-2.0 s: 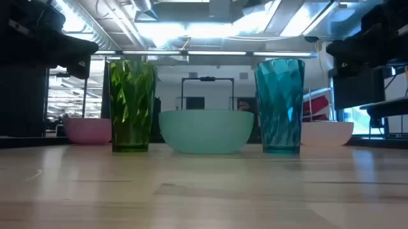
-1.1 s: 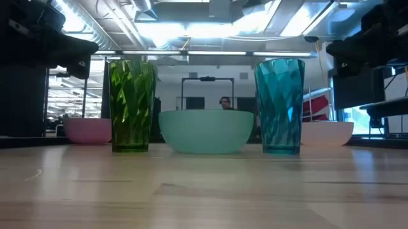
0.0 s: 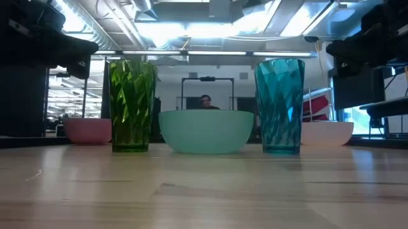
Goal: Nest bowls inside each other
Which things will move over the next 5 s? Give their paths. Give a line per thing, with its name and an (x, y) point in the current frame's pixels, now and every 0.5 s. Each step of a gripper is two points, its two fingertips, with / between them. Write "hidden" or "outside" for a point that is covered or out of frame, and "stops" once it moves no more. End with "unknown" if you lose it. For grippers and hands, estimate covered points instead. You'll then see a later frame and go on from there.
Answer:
green faceted cup: (132, 106) (132, 106) (132, 106) (132, 106) (132, 106) (132, 106) (132, 106) (131, 106) (135, 104) (161, 73) (219, 22)
robot's left gripper: (96, 49)/(96, 49) (96, 48)/(96, 48) (97, 48)/(97, 48) (102, 51)/(102, 50) (114, 22)/(112, 15) (143, 25)/(143, 19) (137, 71)/(136, 68) (144, 73)/(144, 70) (144, 86)/(143, 84) (159, 56)/(159, 56) (211, 31)/(211, 31)
robot's right gripper: (330, 48)/(330, 48) (330, 48)/(330, 48) (330, 48)/(330, 48) (330, 48)/(329, 48) (328, 49)/(328, 49) (324, 48)/(324, 48) (327, 49)/(327, 49) (328, 50)/(328, 50) (328, 50)/(328, 50) (328, 51)/(328, 51) (326, 61)/(326, 61)

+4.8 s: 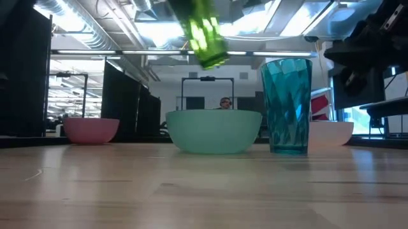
green faceted cup: (198, 27) (251, 15) (263, 24) (265, 28) (267, 32) (269, 52) (279, 76) (288, 83) stops
robot's left gripper: (193, 40)/(193, 40) (234, 6)/(234, 6) (243, 18)/(243, 18) (246, 29)/(246, 29) (246, 32)/(246, 32) (250, 29)/(250, 28) (236, 34)/(236, 29) (191, 51)/(190, 45) (193, 81)/(193, 77) (191, 97)/(191, 93) (181, 78)/(181, 74)
robot's right gripper: (327, 57)/(327, 57) (325, 68)/(325, 68) (325, 68)/(325, 68) (325, 68)/(325, 68) (325, 68)/(325, 68) (325, 68)/(325, 68) (325, 68)/(325, 68) (325, 68)/(325, 68) (313, 53)/(313, 53) (305, 75)/(305, 75) (301, 113)/(305, 113)

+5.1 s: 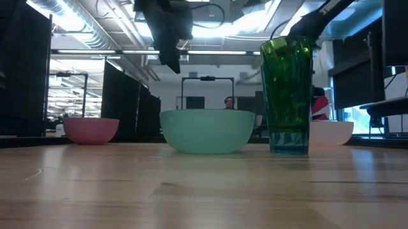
pale peach bowl: (324, 134) (324, 134) (289, 95) (233, 58) (201, 61) (200, 82) (204, 107) (204, 107) (210, 114) stops
robot's left gripper: (179, 75)/(178, 70) (174, 70)/(173, 66) (172, 71)/(172, 67) (167, 74)/(167, 70) (164, 75)/(165, 72) (162, 76)/(163, 73) (161, 76)/(162, 73) (161, 76)/(162, 73) (160, 76)/(161, 73) (162, 67)/(162, 64) (156, 56)/(156, 51)
robot's right gripper: (301, 119)/(306, 118) (304, 138)/(308, 137) (273, 99)/(274, 99) (224, 47)/(224, 48) (199, 50)/(199, 50) (198, 91)/(198, 91) (189, 89)/(191, 92) (172, 58)/(176, 65) (168, 77)/(172, 82) (192, 12)/(195, 16) outside

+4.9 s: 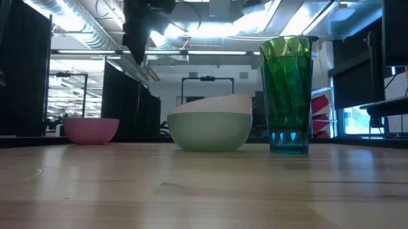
pink bowl: (91, 131) (91, 131) (91, 131) (91, 131) (97, 127) (134, 87) (187, 61) (218, 71) (220, 79) (215, 86) (206, 86)
robot's left gripper: (158, 58)/(158, 54) (158, 43)/(159, 36) (131, 89)/(135, 88) (107, 115)/(111, 116) (109, 121)/(110, 121) (147, 76)/(147, 76) (196, 53)/(196, 53) (226, 63)/(226, 63) (225, 74)/(225, 74) (218, 86)/(218, 86) (205, 82)/(205, 82)
robot's right gripper: outside outside outside/(357, 8) outside/(350, 9) outside/(348, 10) (350, 8)/(346, 16) (356, 19)/(351, 27) (359, 23)/(354, 31) stops

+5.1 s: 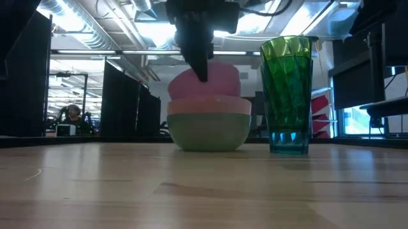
pink bowl: (205, 86) (208, 111) stops
red bowl: hidden hidden hidden hidden hidden hidden hidden (208, 40) (207, 87) (209, 104) (209, 103)
robot's left gripper: (203, 82)/(203, 82) (200, 83)/(200, 80) (176, 26)/(173, 18) outside outside outside outside outside outside outside (104, 5)/outside
robot's right gripper: (360, 23)/(355, 31) (365, 22)/(359, 31) outside outside outside outside outside (213, 58)/(213, 58) (211, 92)/(211, 92) (210, 98)/(211, 101) (204, 10)/(205, 22)

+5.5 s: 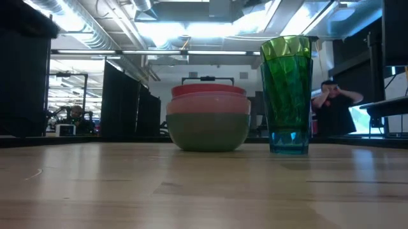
robot's left gripper: outside outside outside outside outside (151, 46)/(151, 46) (197, 70)/(197, 70) (192, 98)/(192, 98) (189, 102)/(191, 99) (201, 41)/(201, 40) outside

